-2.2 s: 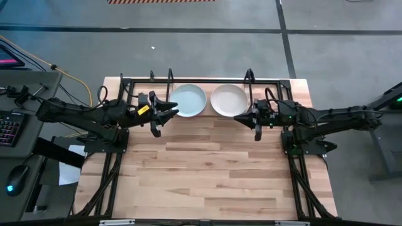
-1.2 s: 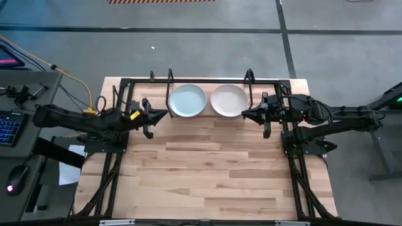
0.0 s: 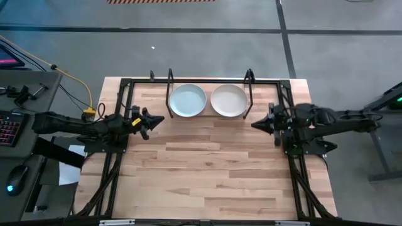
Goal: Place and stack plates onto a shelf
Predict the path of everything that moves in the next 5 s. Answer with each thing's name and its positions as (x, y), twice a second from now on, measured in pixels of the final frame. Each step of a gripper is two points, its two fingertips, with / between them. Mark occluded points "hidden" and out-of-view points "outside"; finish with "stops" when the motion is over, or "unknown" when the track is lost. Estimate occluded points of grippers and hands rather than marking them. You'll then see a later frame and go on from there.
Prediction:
robot's left gripper: (165, 118)/(165, 118) (165, 119)/(165, 119) (163, 122)/(163, 122) (159, 121)/(159, 121) (158, 120)/(158, 120) (158, 120)/(158, 120) (158, 122)/(158, 122) (158, 133)/(158, 133) stops
robot's right gripper: (252, 125)/(252, 125) (256, 131)/(256, 131) (253, 134)/(253, 134) stops

